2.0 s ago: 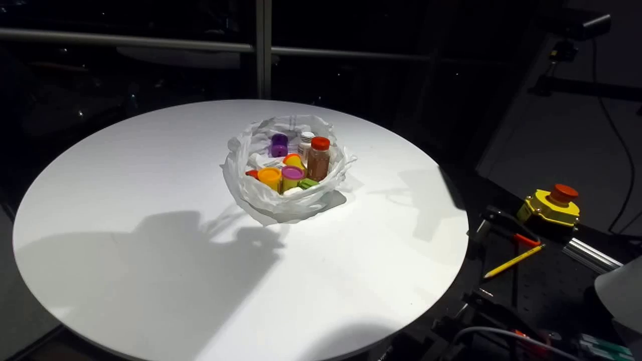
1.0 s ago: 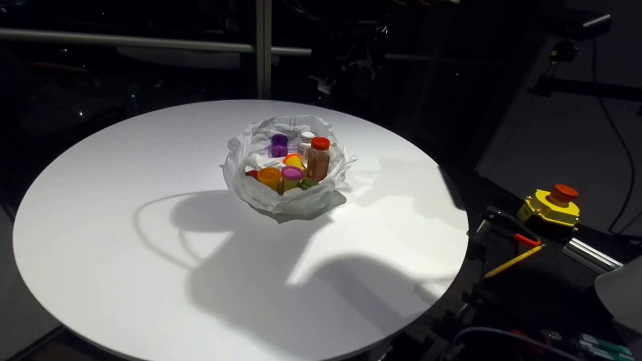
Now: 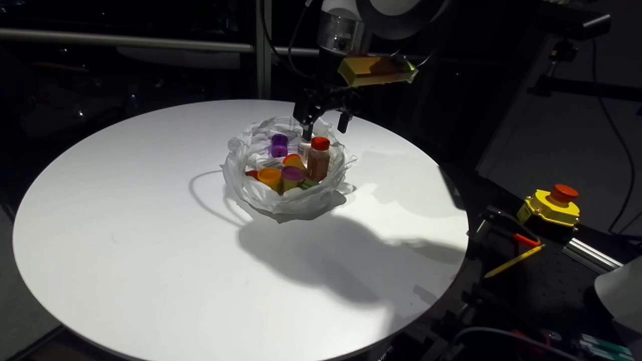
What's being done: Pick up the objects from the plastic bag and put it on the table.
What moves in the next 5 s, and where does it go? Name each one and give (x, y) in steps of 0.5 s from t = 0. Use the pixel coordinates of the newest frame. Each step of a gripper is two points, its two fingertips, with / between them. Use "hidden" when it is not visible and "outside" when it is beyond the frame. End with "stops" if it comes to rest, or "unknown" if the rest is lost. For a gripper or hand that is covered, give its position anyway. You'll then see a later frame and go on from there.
spice jar with red lid: (318, 159) (318, 159) (318, 159) (319, 159) (333, 146) (354, 127) (375, 108) (373, 125) (371, 142) (370, 148) (369, 148)
gripper: (340, 131)/(308, 139) (336, 138)/(305, 144) (332, 143)/(300, 148) (326, 143)/(309, 146) (326, 139)/(309, 141) (332, 98)/(313, 97) (392, 90)/(374, 85) (398, 123)/(382, 120) (384, 138)/(369, 136) (382, 132)/(361, 130) (361, 89)/(328, 82)

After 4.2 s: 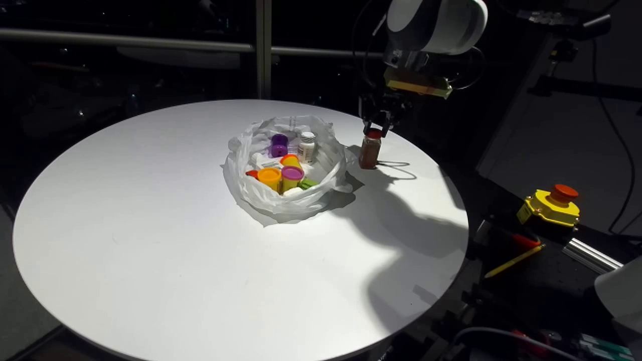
small white bottle: (307, 147) (307, 147) (307, 147) (307, 147) (307, 147) (307, 147) (306, 147) (303, 144) (305, 124) (342, 124) (384, 147)
gripper: (382, 136)/(366, 134) (379, 117)/(352, 114) (345, 90)/(309, 80) (327, 127)/(290, 118) (328, 148)/(295, 141) (317, 143)/(285, 133) (320, 146)/(295, 137) (314, 146)/(297, 140) (308, 117)/(289, 110) (356, 118)/(334, 110) (401, 142)/(382, 136)

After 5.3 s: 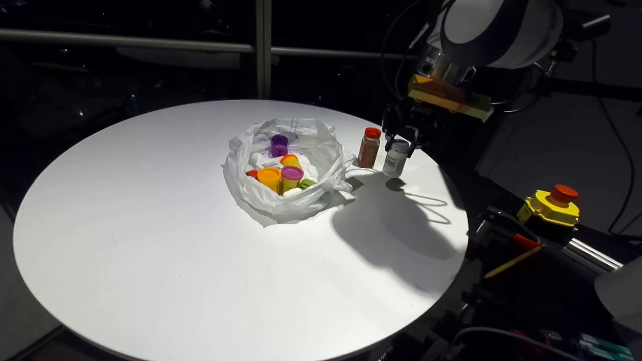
small white bottle: (396, 159) (384, 173) (380, 178) stops
purple plastic cylinder: (279, 145) (279, 145) (279, 145) (279, 145) (279, 145) (279, 145) (280, 146) (282, 147) (284, 147) (289, 142) (294, 136)
gripper: (406, 155)/(387, 150) (393, 170)/(374, 165) (395, 158)/(361, 150) (373, 118)/(338, 118) (333, 111)/(296, 112) (312, 135)/(277, 134) (300, 136)/(267, 132) (302, 145)/(271, 141) (293, 149)/(277, 147) (294, 145)/(279, 143) (304, 138)/(286, 136)

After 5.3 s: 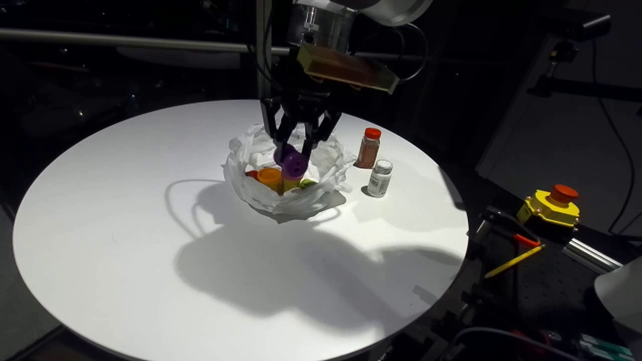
purple plastic cylinder: (291, 161) (289, 241) (280, 258) (268, 254) (257, 265) (243, 280) (229, 294) (213, 309) (188, 332) hidden hidden
gripper: (303, 160)/(282, 160) (302, 236)/(282, 249) (292, 249)/(274, 264) (285, 217)/(254, 238) (296, 152)/(256, 166) (322, 134)/(287, 142) (319, 142)/(286, 151) (321, 148)/(290, 157) (316, 155)/(286, 162) (303, 157)/(289, 160) (307, 161)/(279, 166)

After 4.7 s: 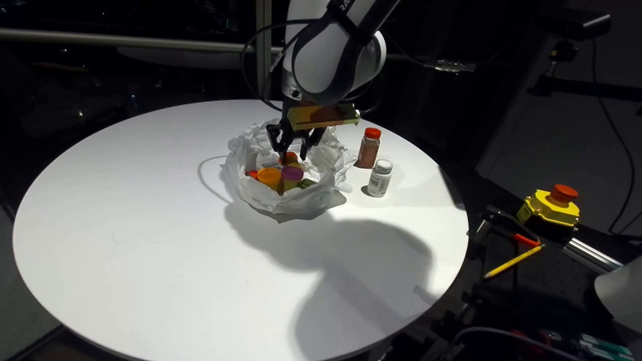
yellow tub with red-orange lid: (290, 162) (288, 162) (294, 158) (300, 145) (309, 152) (327, 190) (345, 234) (337, 241) stops
gripper: (301, 158)/(284, 162) (309, 161)/(278, 166) (301, 162)/(285, 163) (307, 143)/(291, 143) (311, 139)/(293, 141) (336, 200)/(318, 209) (350, 229)/(335, 240) (334, 192)/(302, 207) (326, 152)/(294, 164) (322, 154)/(293, 168) (312, 165)/(286, 181)

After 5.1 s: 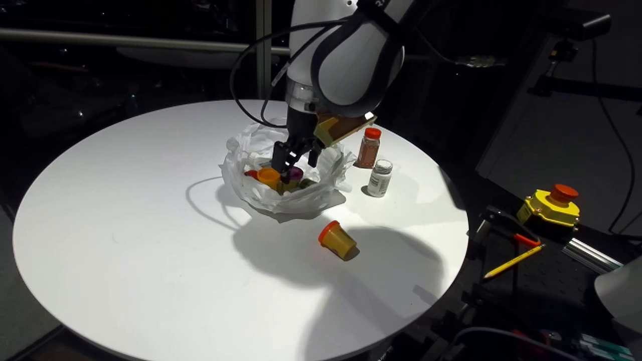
yellow tub with purple lid: (292, 179) (291, 179) (297, 167) (323, 160) (368, 159) (393, 155) (383, 190) (367, 210) stops
gripper: (310, 166)/(286, 182) (300, 172)/(286, 182) (301, 161)/(285, 169) (334, 156)/(315, 168) (382, 154)/(363, 163) (405, 152)/(391, 157) (391, 178)/(378, 185) (371, 209)/(357, 220) (366, 172)/(340, 186) (344, 142)/(313, 153) (313, 139)/(279, 147)

